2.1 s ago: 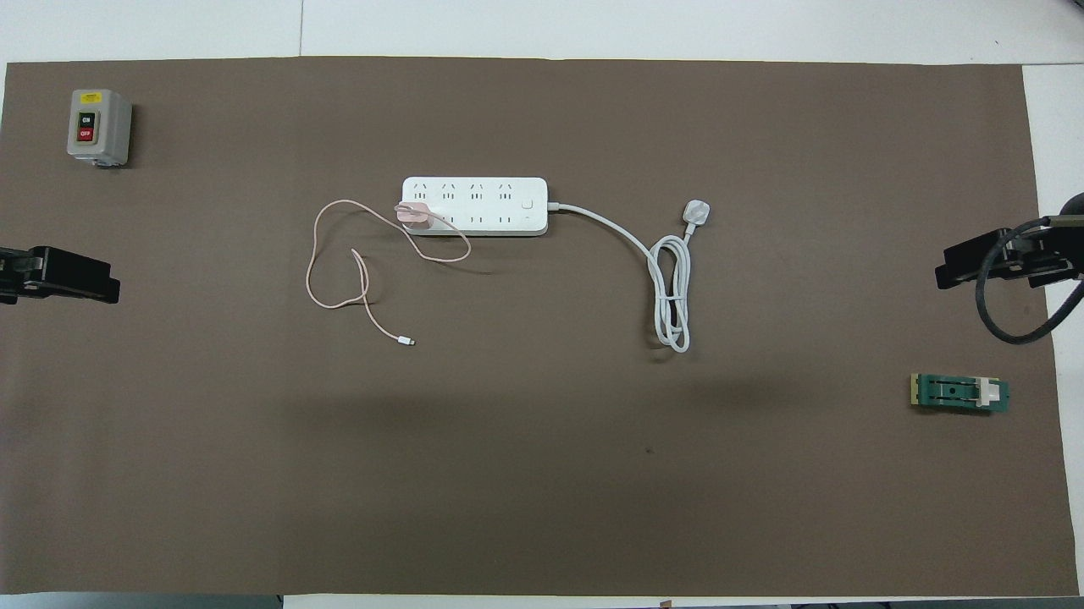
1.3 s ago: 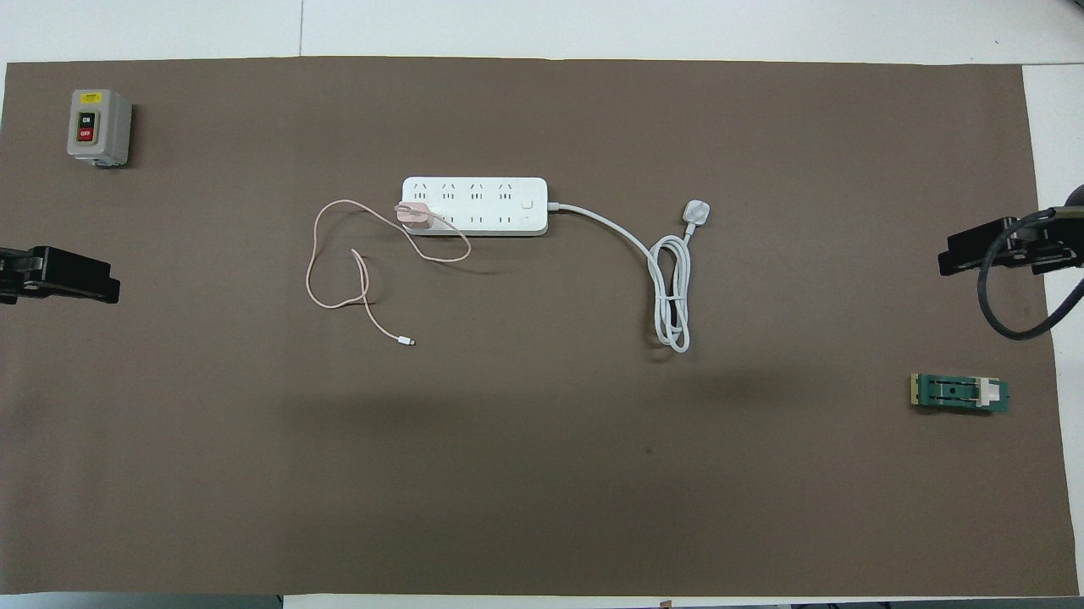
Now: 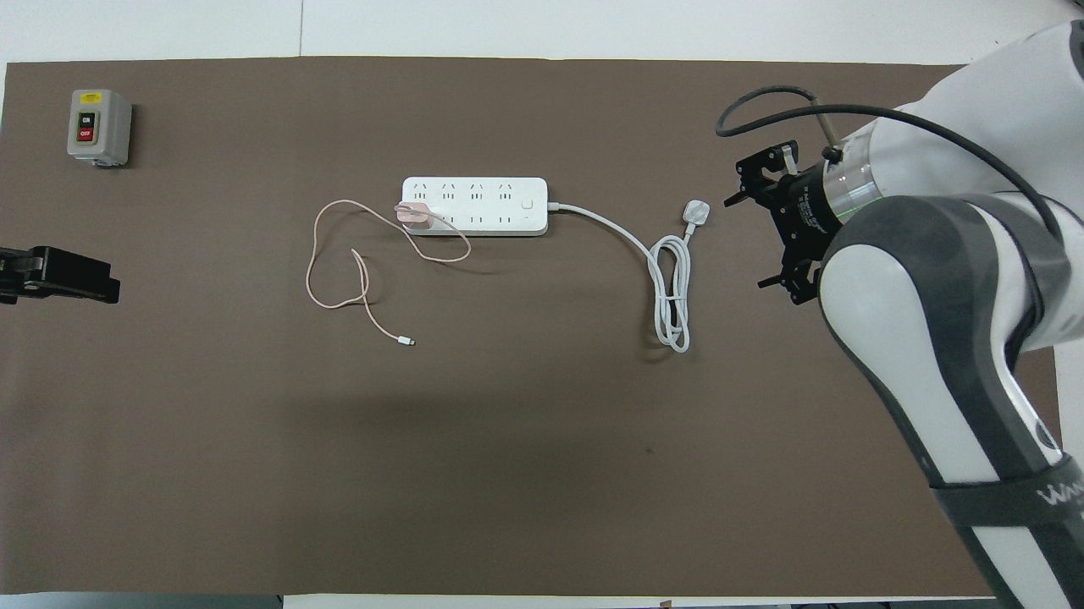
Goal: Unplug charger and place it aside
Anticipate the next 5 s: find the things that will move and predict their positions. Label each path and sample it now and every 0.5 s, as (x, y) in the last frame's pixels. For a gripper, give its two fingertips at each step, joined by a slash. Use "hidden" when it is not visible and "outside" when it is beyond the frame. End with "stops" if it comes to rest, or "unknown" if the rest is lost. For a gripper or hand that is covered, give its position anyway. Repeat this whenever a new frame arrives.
robot's left gripper: (107, 291)/(9, 293) (107, 291)/(9, 293) (107, 288)/(9, 295) (147, 230)/(81, 297) (239, 204)/(226, 283) (350, 168)/(352, 231) (390, 167)/(390, 229) (418, 195)/(415, 254) (415, 193)/(406, 251) (414, 190)/(405, 247) (412, 204)/(408, 226)
robot's right gripper: (770, 279)/(736, 206) (681, 267)/(670, 196) (613, 271)/(605, 205) (584, 245)/(577, 184) (547, 245)/(541, 187) (529, 244)/(522, 186) (524, 243)/(516, 185) (529, 240)/(521, 183) stops

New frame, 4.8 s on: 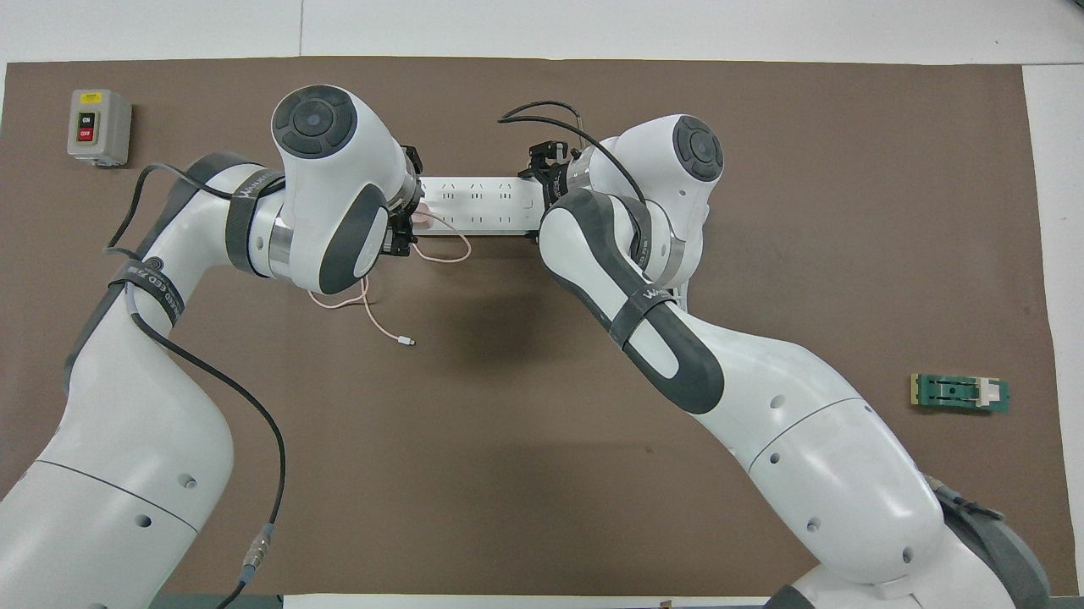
pink charger with cable: (412, 213) (412, 213) (412, 213) (410, 213) (402, 213) (381, 212) (350, 221) (265, 281) (279, 350) (260, 359) (244, 365)
robot's left gripper: (414, 193)/(407, 239) (411, 204)/(408, 224) (411, 204)/(408, 224) (411, 204)/(408, 224) (408, 202)/(404, 222) (376, 202)/(368, 223) (343, 221)/(326, 238) (284, 280)/(263, 291) (289, 338)/(268, 345) (267, 352)/(225, 364) (189, 349)/(119, 364)
robot's right gripper: (530, 232)/(524, 179) (530, 232)/(523, 179) (530, 232)/(523, 179) (530, 232)/(523, 179) (530, 232)/(523, 179) (530, 232)/(523, 178) (531, 232)/(522, 175) (534, 222)/(526, 163) (581, 205)/(571, 140) (657, 206)/(645, 137) (774, 217)/(725, 159)

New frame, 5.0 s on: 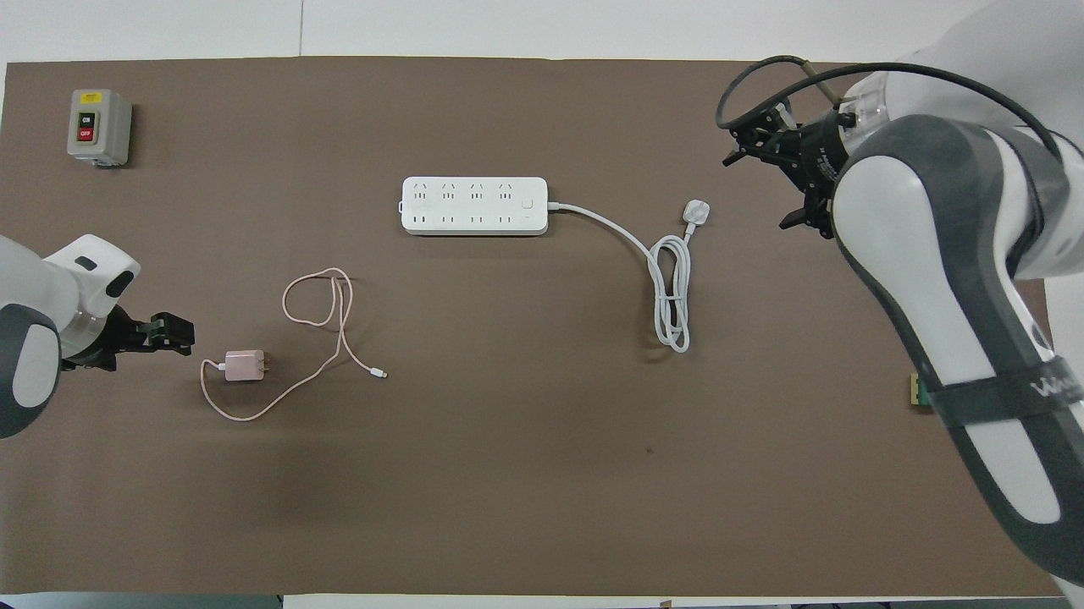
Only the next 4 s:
robot's left gripper: (185, 348)/(115, 364) (127, 321)/(48, 340) (54, 305)/outside (41, 299)/outside (92, 286)/outside (100, 291)/(4, 302) stops
robot's right gripper: (780, 218)/(729, 161) (931, 232)/(850, 204) (1003, 255)/(901, 252) (1004, 255)/(906, 257) (1002, 270)/(904, 272) (1014, 274)/(916, 282) (1040, 257)/(942, 263) stops

